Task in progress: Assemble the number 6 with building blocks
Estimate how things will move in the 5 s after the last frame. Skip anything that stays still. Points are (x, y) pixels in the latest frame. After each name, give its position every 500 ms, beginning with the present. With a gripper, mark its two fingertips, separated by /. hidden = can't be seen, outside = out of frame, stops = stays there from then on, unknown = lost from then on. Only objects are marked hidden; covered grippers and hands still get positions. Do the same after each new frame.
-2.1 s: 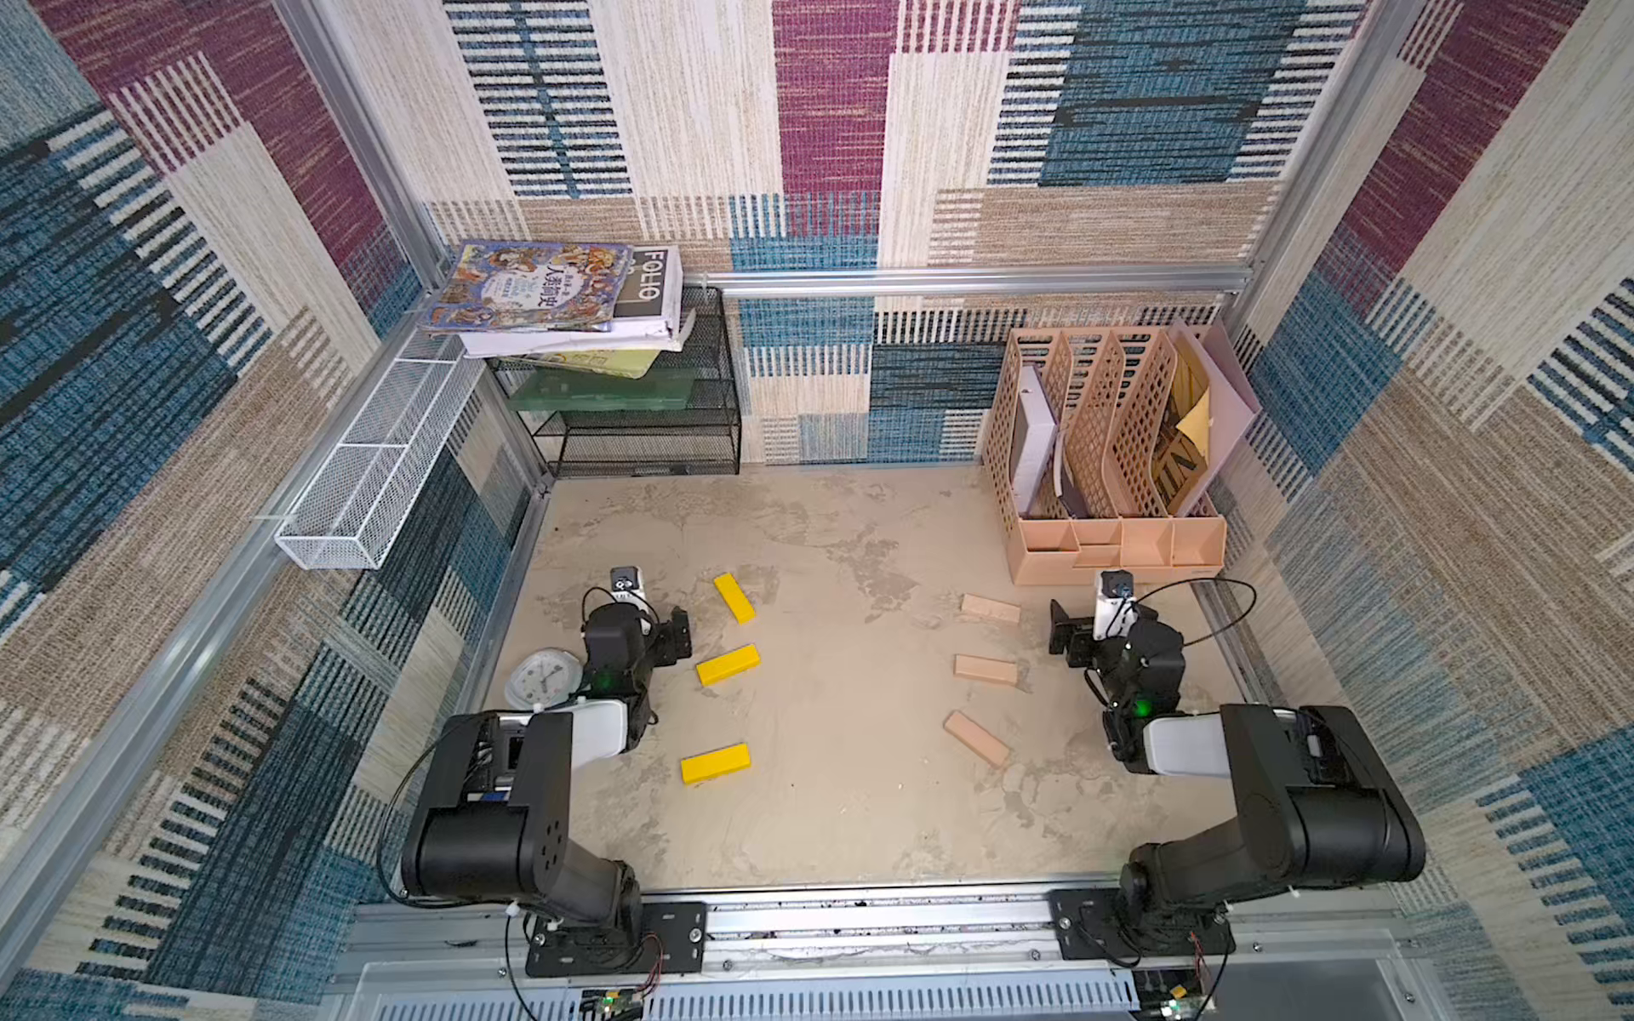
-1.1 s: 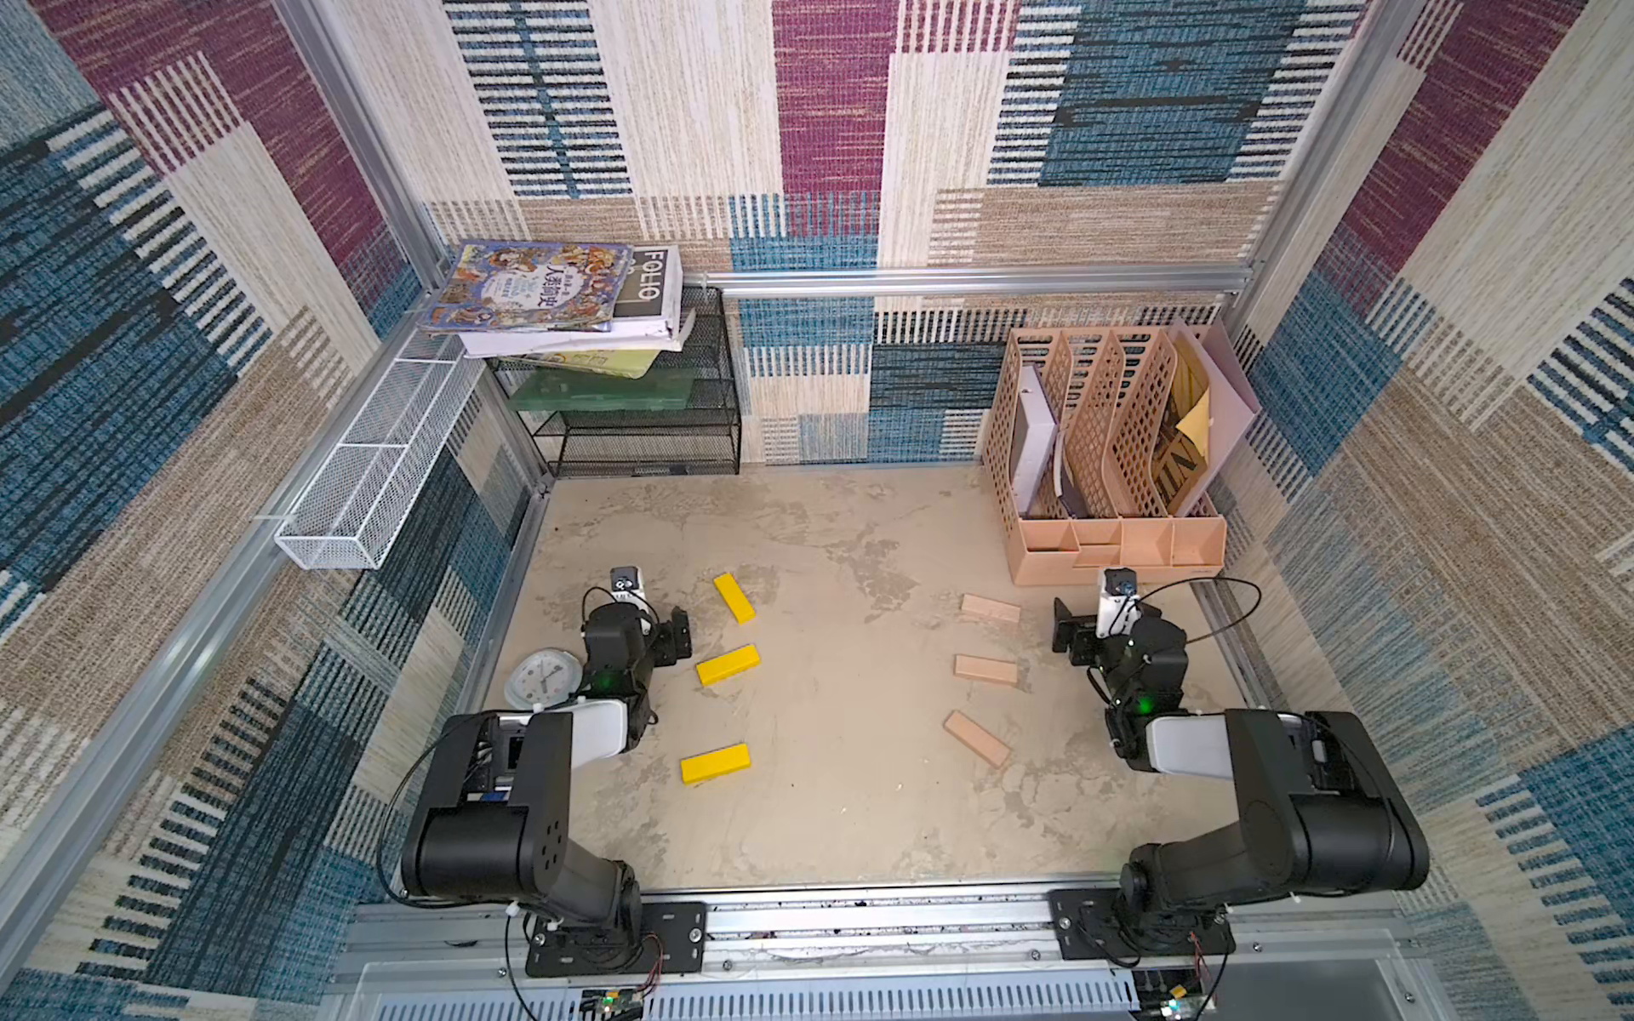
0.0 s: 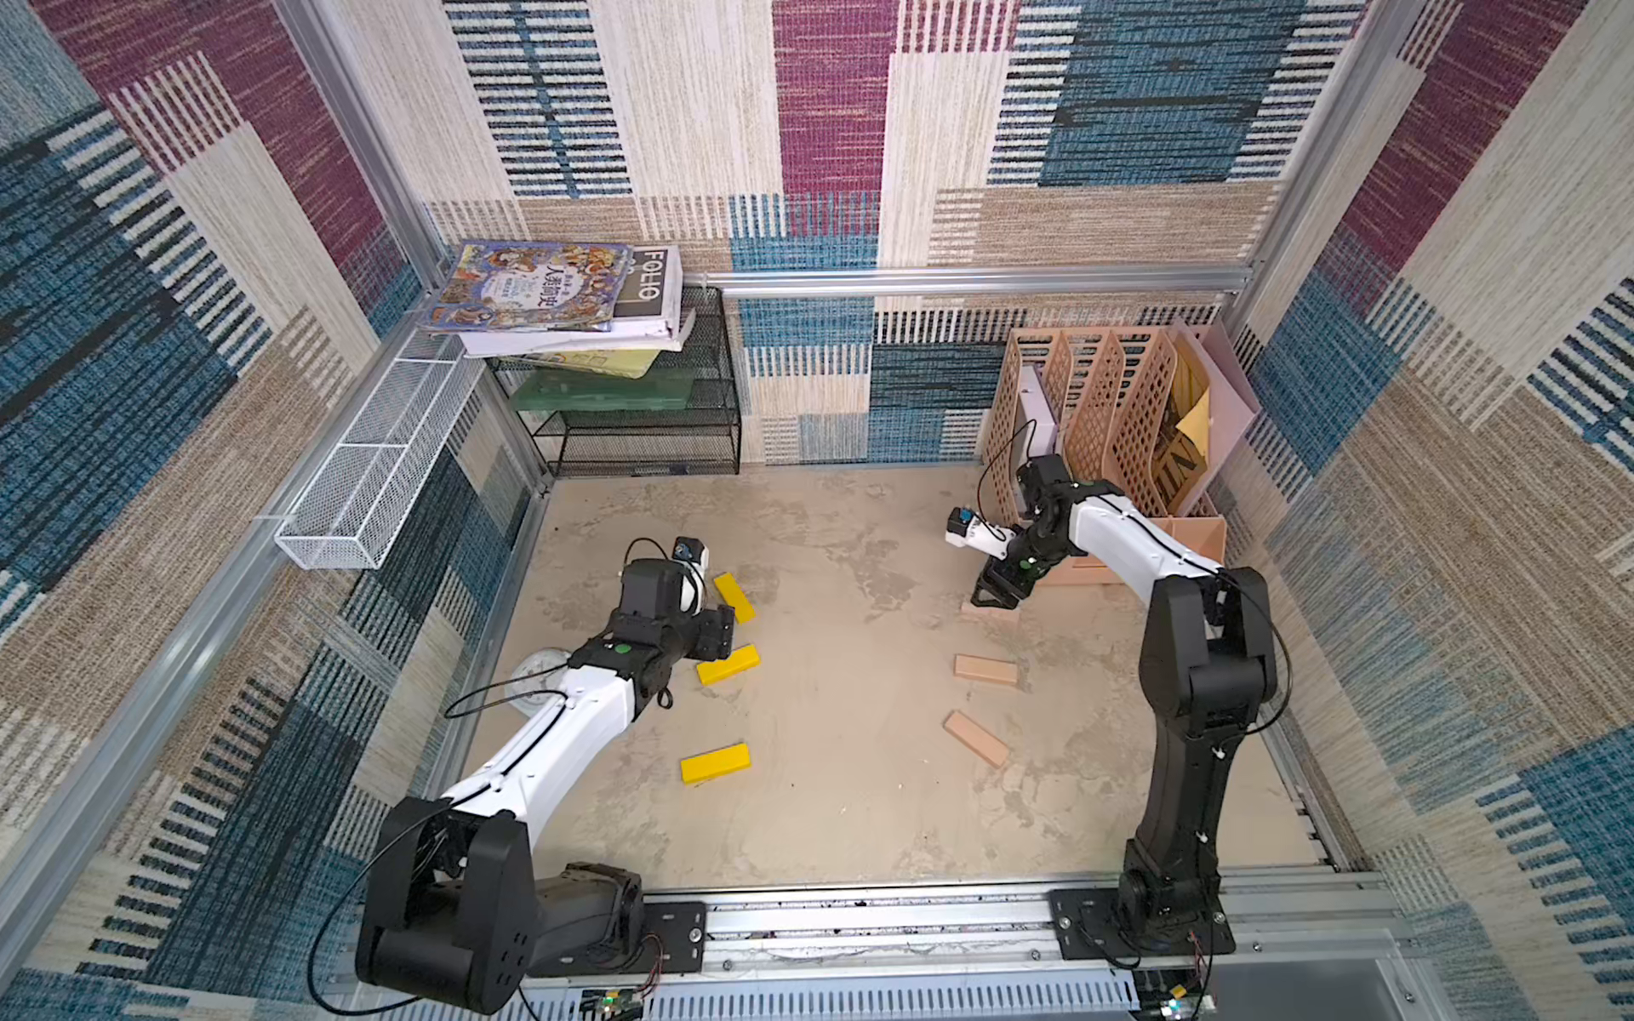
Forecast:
natural wooden block: (991, 607) (991, 607) (991, 607) (900, 600) (846, 603) stops
robot's left gripper: (682, 609)/(732, 617) (688, 604)/(737, 612) (685, 604)/(732, 611) (678, 609)/(725, 615) (663, 624)/(710, 630) (661, 627)/(708, 632) (663, 615)/(711, 620) (661, 616)/(708, 620) (658, 622)/(704, 626) (658, 623)/(703, 627) (690, 577)/(740, 570)
robot's right gripper: (974, 603)/(990, 571) (986, 622)/(1001, 589) (990, 617)/(994, 607) (884, 606)/(884, 590) (852, 613)/(850, 597) (859, 618)/(855, 591) (859, 611)/(858, 579) (863, 613)/(862, 586) (866, 618)/(866, 593) (870, 623)/(871, 593) (871, 553)/(883, 520)

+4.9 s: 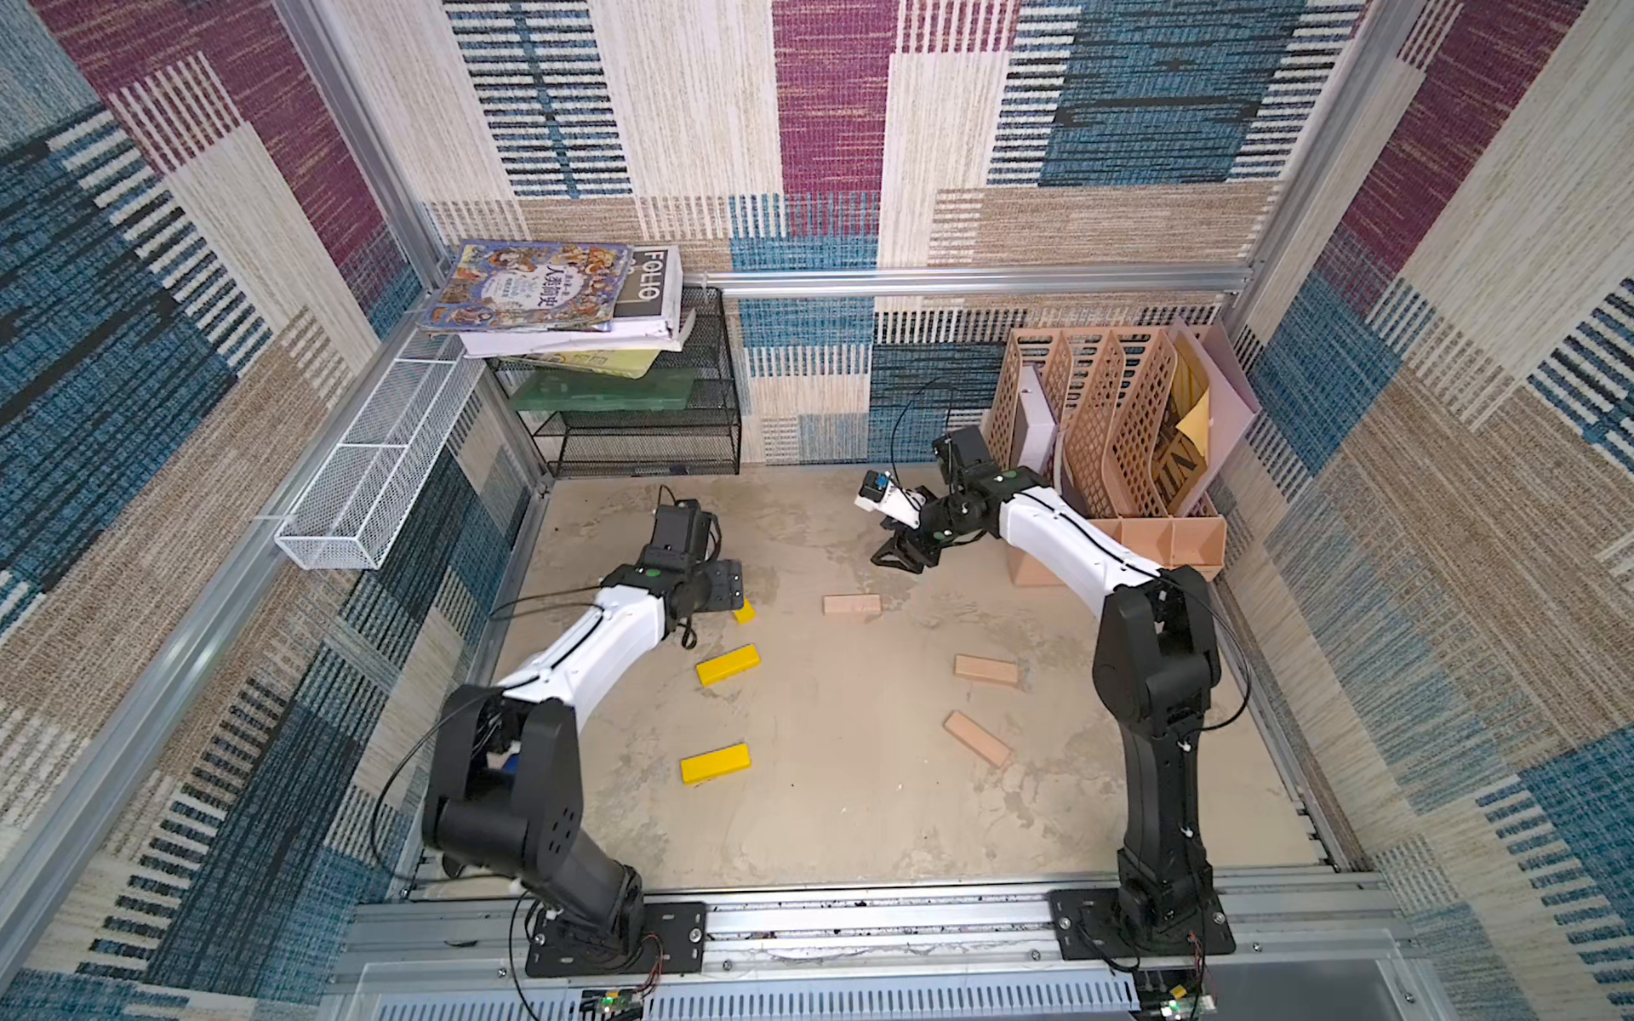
yellow block: (735, 597) (735, 597) (737, 604) (740, 612) (774, 636) (792, 637) (802, 633) stops
robot's left gripper: (680, 585)/(733, 581) (724, 571)/(759, 551) (722, 602)/(752, 581) (734, 618)/(748, 609) (770, 633)/(787, 629) (790, 631)/(807, 628) (799, 629)/(816, 628) stops
robot's right gripper: (873, 560)/(884, 527) (897, 548)/(912, 520) (905, 548)/(920, 521) (911, 542)/(926, 517) (913, 540)/(928, 516) (922, 544)/(937, 520) stops

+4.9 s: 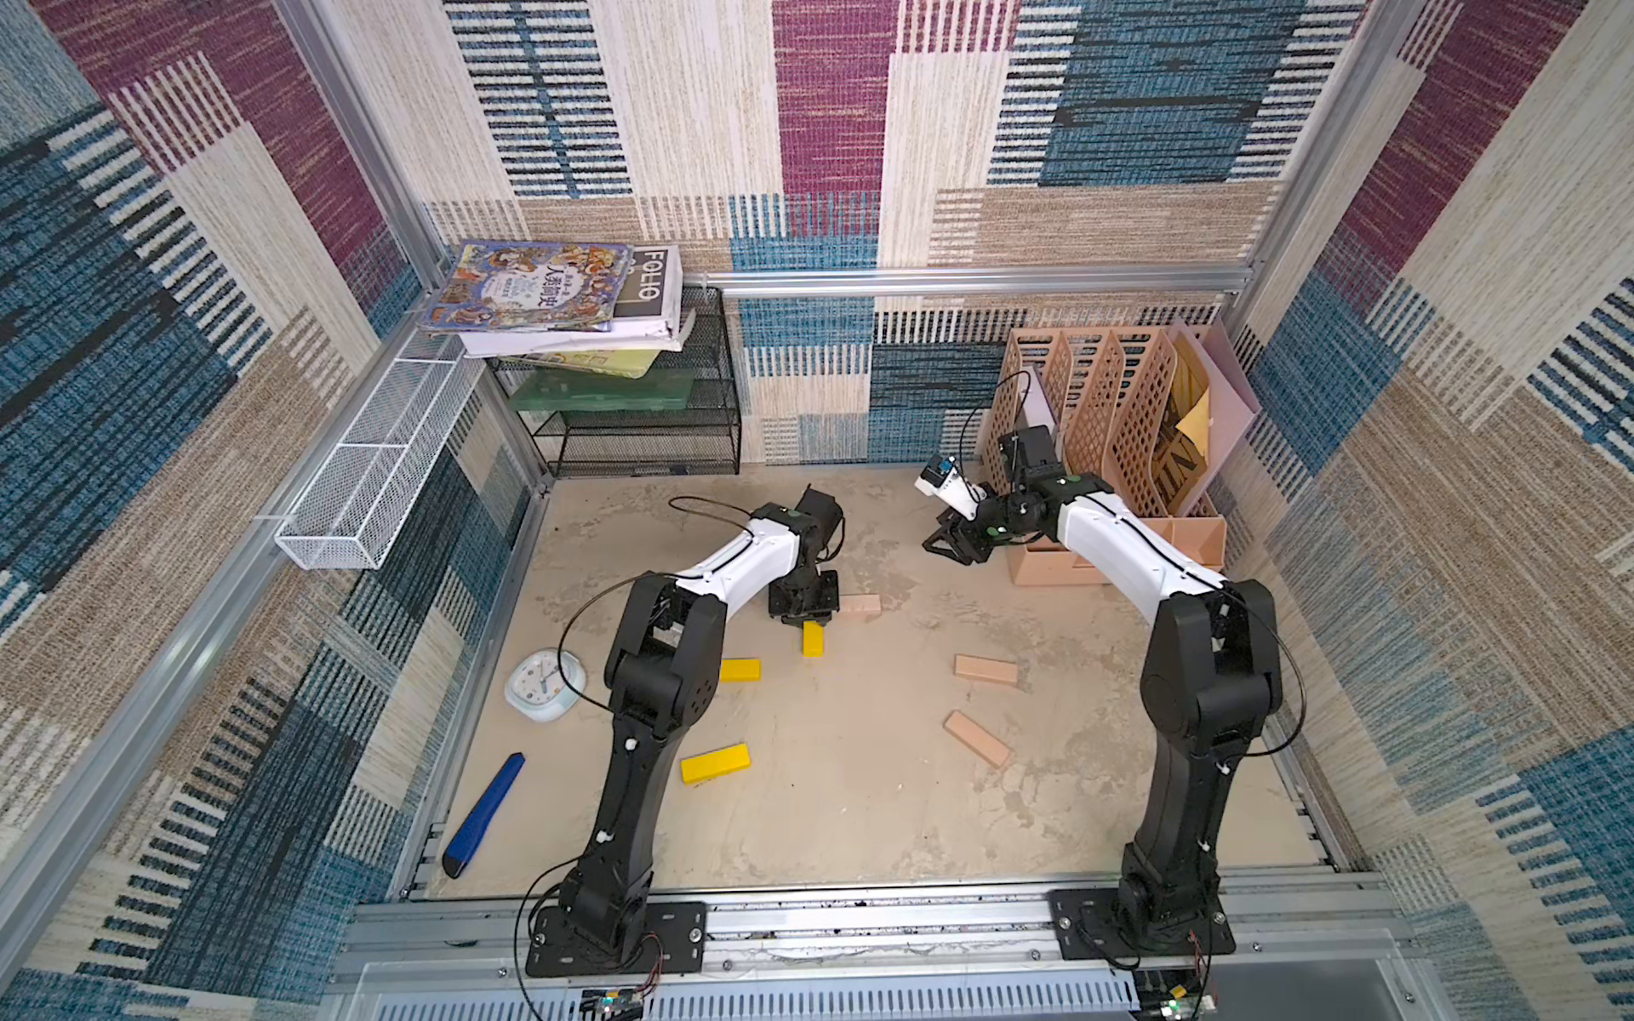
natural wooden block: (985, 669) (985, 669) (985, 669) (985, 669) (985, 669) (955, 661) (887, 647) (858, 653) stops
robot's left gripper: (809, 625)/(826, 624) (809, 625)/(826, 623) (796, 609)/(844, 604) (738, 614)/(788, 604) (706, 641)/(755, 632) (689, 649)/(735, 637) (681, 651)/(727, 638) (677, 656)/(722, 643) stops
robot's right gripper: (925, 545)/(940, 521) (924, 555)/(941, 525) (918, 555)/(935, 522) (965, 630)/(978, 595) (989, 680)/(997, 646) (985, 679)/(989, 661) (883, 653)/(881, 635) (860, 670)/(857, 651) stops

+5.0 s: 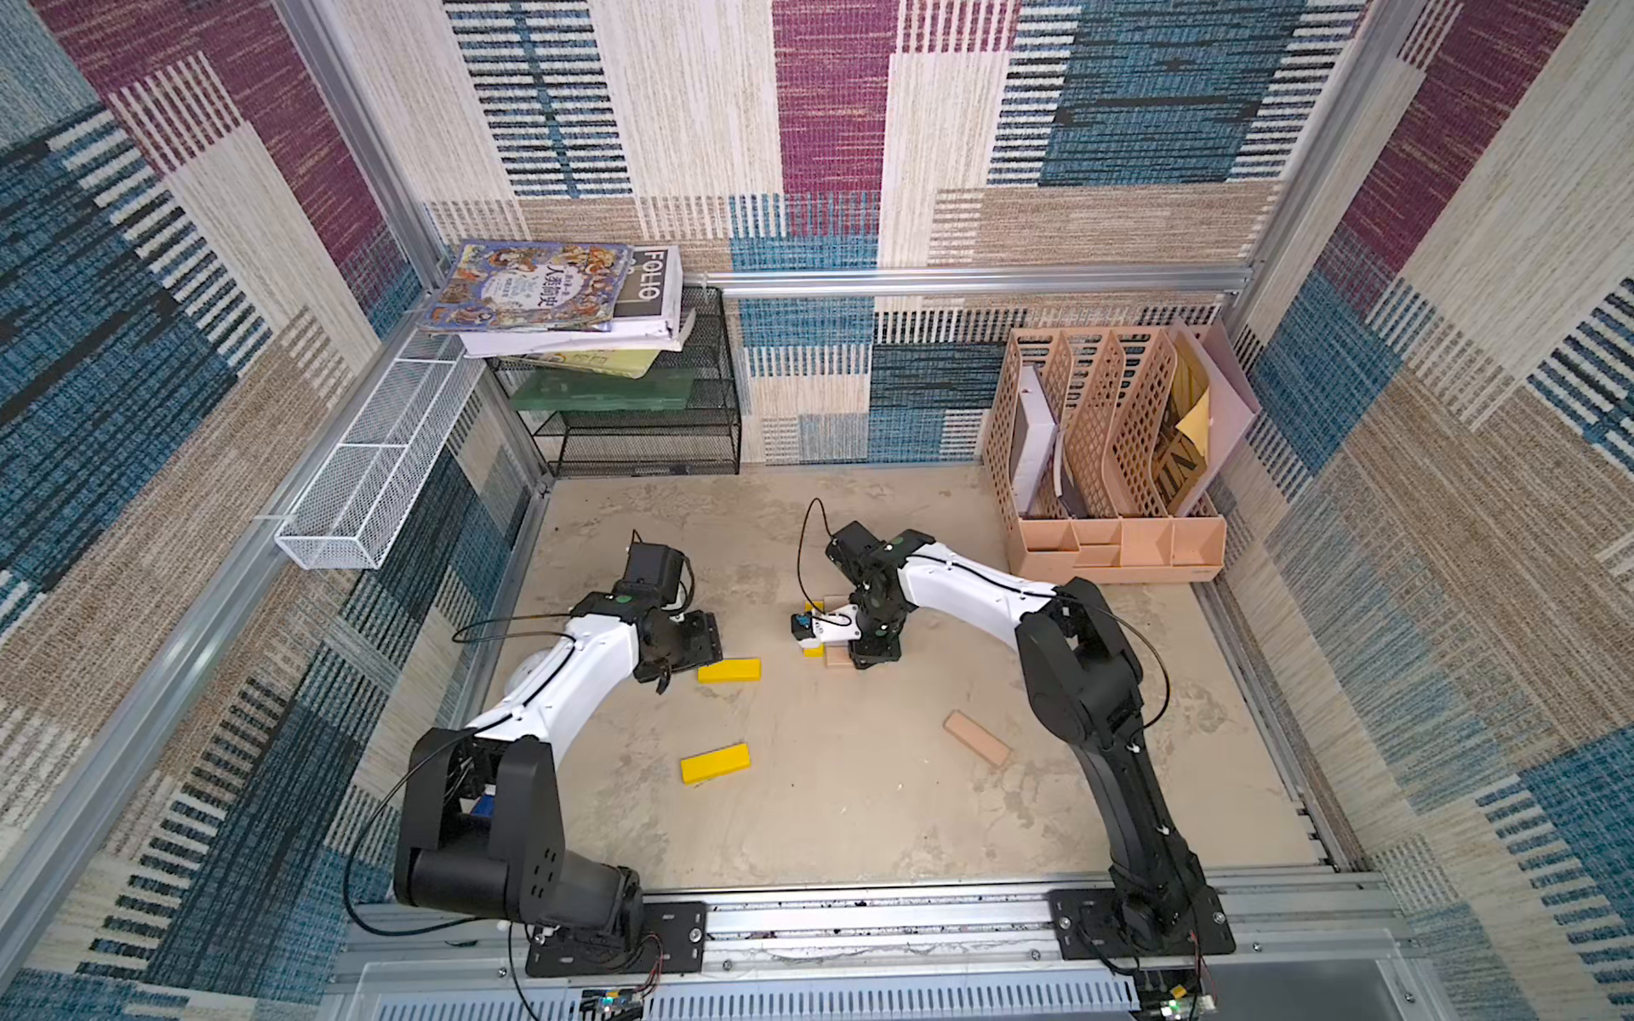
natural wooden block: (978, 738) (978, 738) (978, 738) (978, 738) (978, 738) (978, 738) (978, 738) (978, 738) (976, 737) (964, 731) (946, 726)
robot's right gripper: (860, 667)/(858, 649) (859, 666)/(857, 647) (857, 668)/(855, 649) (857, 669)/(855, 646) (859, 669)/(857, 644) (864, 654)/(867, 620) (924, 717)/(949, 686) (960, 740)/(995, 717) (961, 753)/(993, 731) (982, 766)/(993, 759) (901, 712)/(919, 707)

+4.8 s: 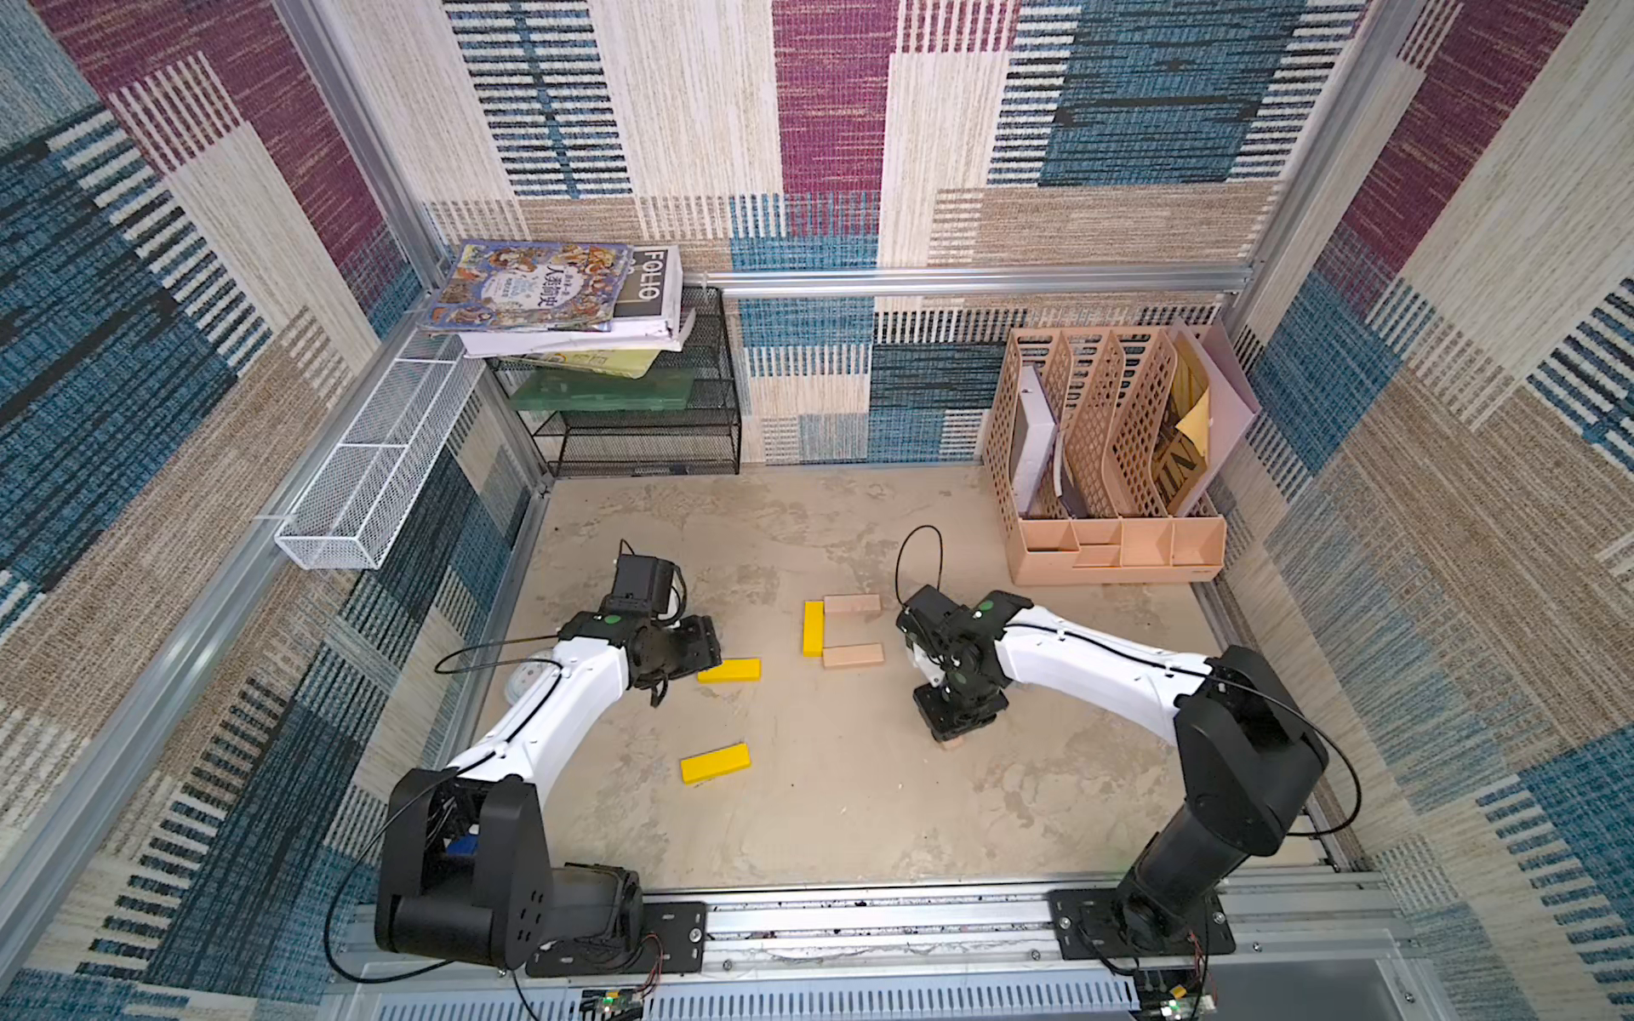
natural wooden block: (957, 727) (930, 724) (902, 720) (887, 714) (888, 707) (886, 707) (883, 704) stops
robot's right gripper: (938, 734)/(956, 727) (876, 723)/(895, 721) (882, 729)/(901, 728) (879, 727)/(898, 725) (881, 720)/(900, 718) stops

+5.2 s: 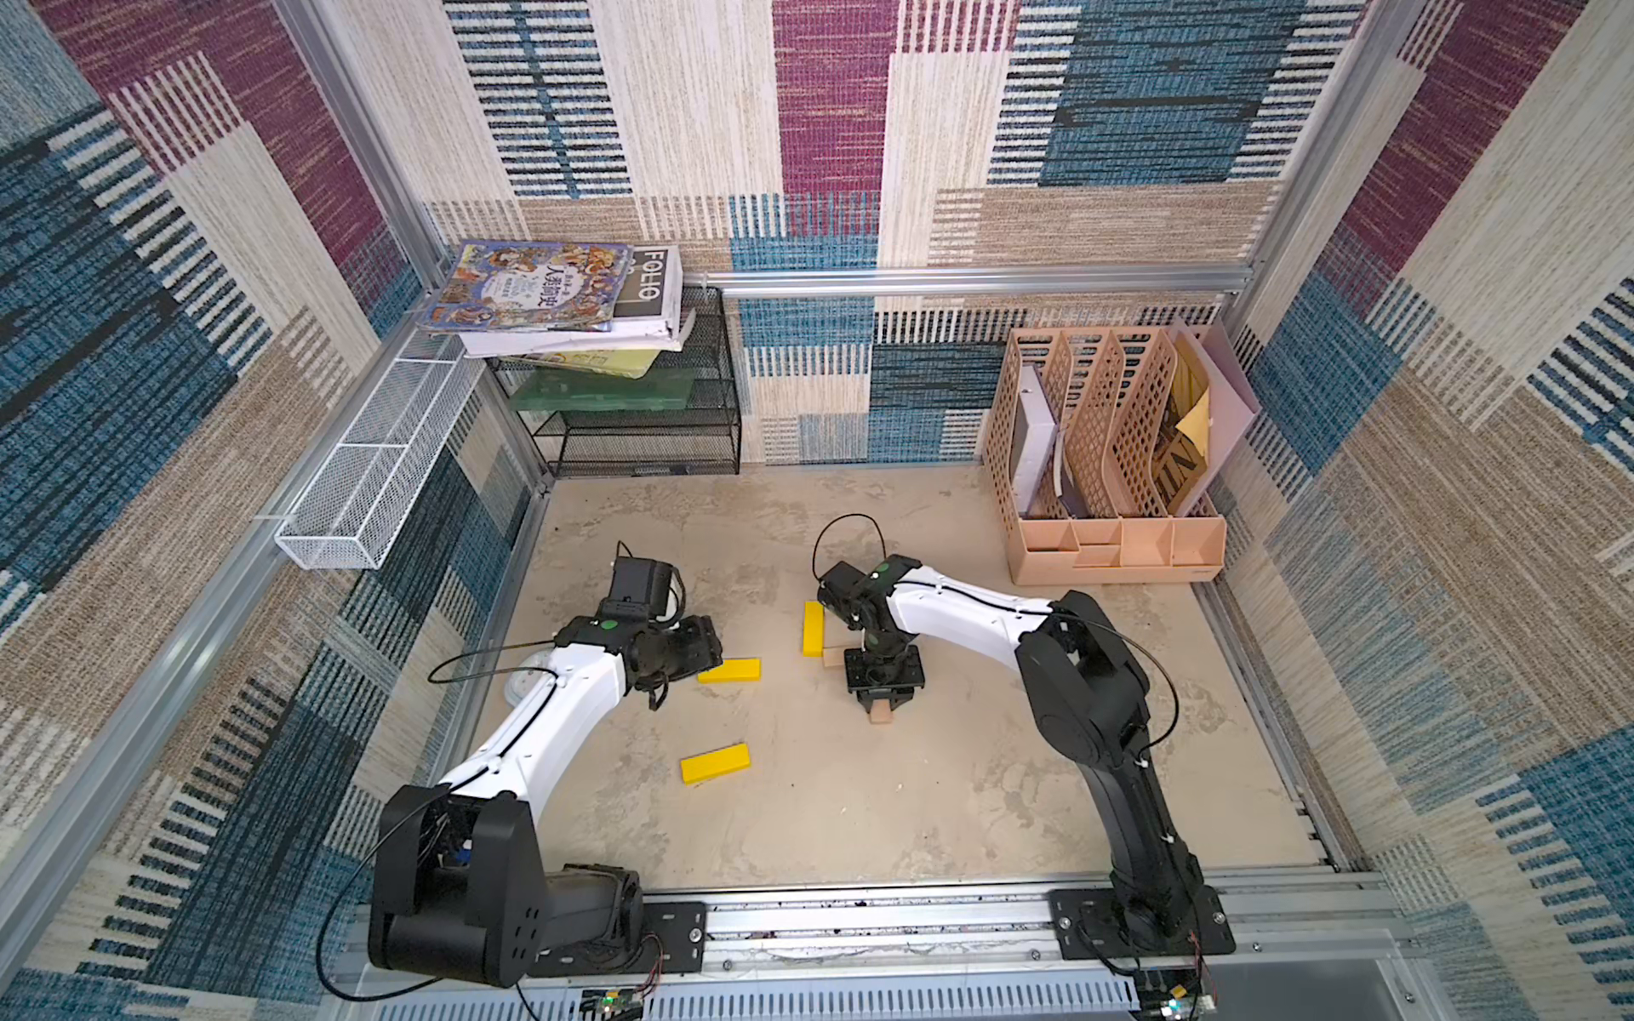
yellow block: (730, 669) (730, 669) (730, 669) (730, 669) (730, 669) (733, 662) (741, 646) (772, 692) (797, 709) (800, 703) (805, 698)
robot's left gripper: (679, 664)/(720, 648) (679, 664)/(720, 648) (679, 652)/(723, 637) (701, 679)/(727, 643) (728, 680)/(745, 642) (736, 681)/(746, 649) (743, 663)/(749, 650) (766, 706)/(783, 700) (802, 717)/(819, 716) (795, 715)/(813, 713) (802, 704)/(819, 702)
robot's right gripper: (871, 708)/(891, 706) (864, 709)/(899, 706) (848, 664)/(914, 662) (939, 592)/(1004, 602) (966, 580)/(1027, 593) (973, 577)/(1032, 590) (974, 572)/(1028, 585) (975, 571)/(1028, 585) (980, 578)/(1034, 593) stops

